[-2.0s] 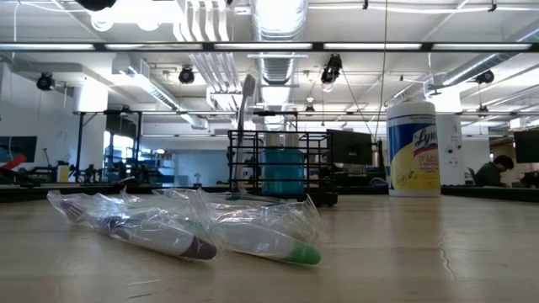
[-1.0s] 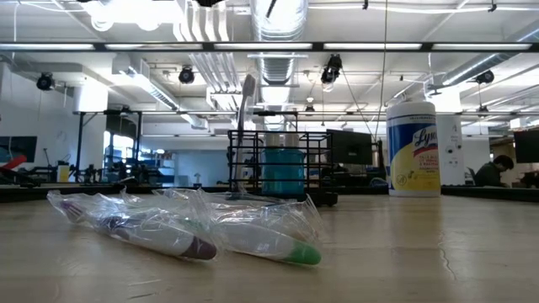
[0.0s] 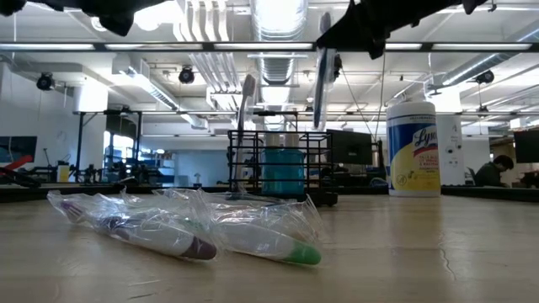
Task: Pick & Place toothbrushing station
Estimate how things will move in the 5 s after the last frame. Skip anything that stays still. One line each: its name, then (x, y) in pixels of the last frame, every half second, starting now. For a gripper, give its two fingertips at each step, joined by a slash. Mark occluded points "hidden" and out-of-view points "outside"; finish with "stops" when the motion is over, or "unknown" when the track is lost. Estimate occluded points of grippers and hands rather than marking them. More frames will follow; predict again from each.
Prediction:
wrapped dark blue toothbrush: (323, 72) (311, 97) (303, 137) stops
robot's left gripper: outside outside outside (153, 2)/(152, 1) (132, 18)/(131, 18) (132, 21)/(131, 19) (131, 20)/(129, 18) (130, 18)/(128, 16) (128, 17)/(126, 15) (129, 17)/(126, 15) outside
robot's right gripper: (317, 44)/(317, 44) (305, 70)/(305, 70) (291, 111)/(291, 112) (289, 94)/(293, 97) (302, 33)/(307, 43) outside outside outside outside outside outside

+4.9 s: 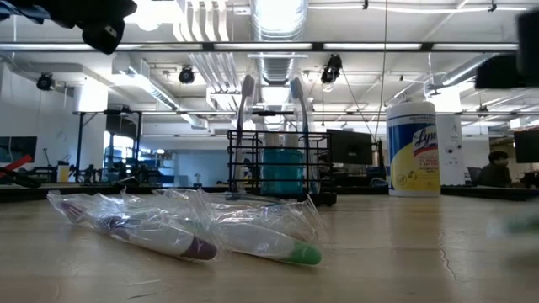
wrapped green toothbrush: (524, 224) (413, 21) hidden hidden hidden hidden hidden hidden hidden hidden hidden
robot's left gripper: (133, 3)/(131, 0) outside outside outside outside (242, 5)/outside outside outside outside outside outside
robot's right gripper: outside (411, 34)/(410, 33) outside outside outside outside outside outside outside outside outside

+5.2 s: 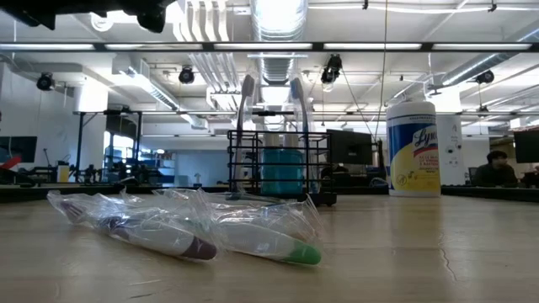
wrapped green toothbrush: hidden hidden hidden hidden (281, 13) (322, 41) (317, 77) (306, 106) (305, 119) (307, 131) (307, 131)
robot's left gripper: outside outside outside outside (164, 0)/outside (152, 35)/(149, 33) (152, 32)/(150, 29) (152, 33)/(150, 30) (151, 35)/(149, 32) (142, 88)/(137, 84) (131, 149)/(119, 142)
robot's right gripper: outside outside outside outside outside (326, 10)/(326, 10) (311, 45)/(311, 46) (295, 77)/(296, 77) (289, 78)/(292, 80) (277, 50)/(286, 56) (275, 16)/(281, 27)

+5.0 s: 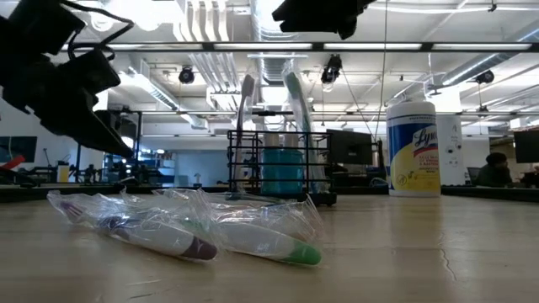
wrapped light blue toothbrush: (229, 200) (229, 200) (229, 200) (229, 200) (228, 201) (226, 201) (220, 176) (207, 111) (215, 80) (230, 53) (235, 39)
robot's left gripper: (131, 149)/(119, 142) (135, 146)/(123, 142) (137, 152)/(126, 152) (159, 168)/(147, 170) (179, 190)/(166, 196) (187, 198)/(175, 205) (166, 196)/(163, 197) (154, 120)/(152, 121) (167, 78)/(166, 79) (178, 52)/(176, 53) (176, 48)/(174, 49)
robot's right gripper: (275, 16)/(281, 27) (264, 55)/(272, 67) (228, 131)/(241, 133) (216, 109)/(230, 113) (221, 107)/(234, 111) (221, 106)/(233, 110) (202, 79)/(214, 84) (190, 32)/(212, 45) (193, 24)/(213, 38) (212, 44)/(229, 53) (218, 46)/(224, 49)

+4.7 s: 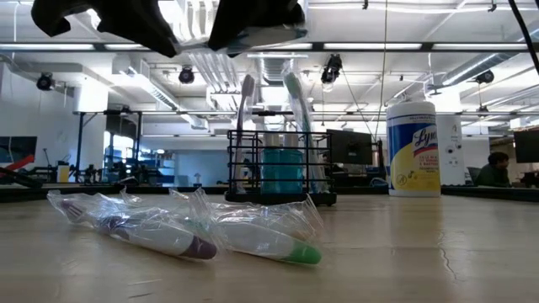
wrapped light blue toothbrush: (235, 40) (236, 38) (234, 30) (253, 19) (286, 7) hidden hidden hidden hidden hidden hidden
robot's left gripper: (176, 48)/(174, 49) (175, 48)/(174, 49) (172, 20)/(166, 24) outside outside outside outside outside outside outside outside
robot's right gripper: (216, 47)/(230, 54) (219, 43)/(220, 44) (217, 36)/(218, 36) (239, 5)/(239, 5) outside outside outside outside outside outside outside

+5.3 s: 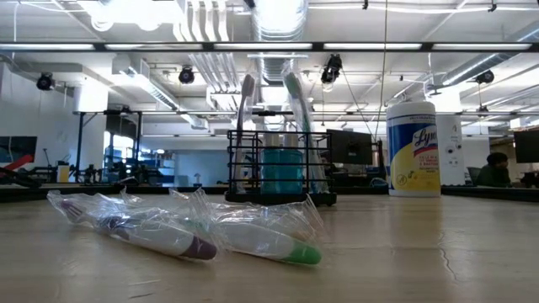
wrapped light blue toothbrush: (248, 3) (191, 17) (171, 24) (172, 28) (228, 57) (244, 47) (246, 77) (243, 105) (239, 126) (243, 126) (245, 126)
robot's left gripper: outside outside outside outside (243, 22)/(242, 21) (249, 13)/(249, 13) (256, 38)/(256, 37) (263, 92)/(263, 92) (251, 105)/(251, 104) (254, 69)/(251, 61) (190, 93)/(190, 92)
robot's right gripper: outside outside outside (382, 3)/(382, 3) (387, 26)/(387, 26) (392, 49)/(392, 49) (391, 54)/(391, 54) (390, 46)/(390, 46) (389, 48)/(389, 48) (389, 51)/(389, 51) (367, 101)/(367, 101)

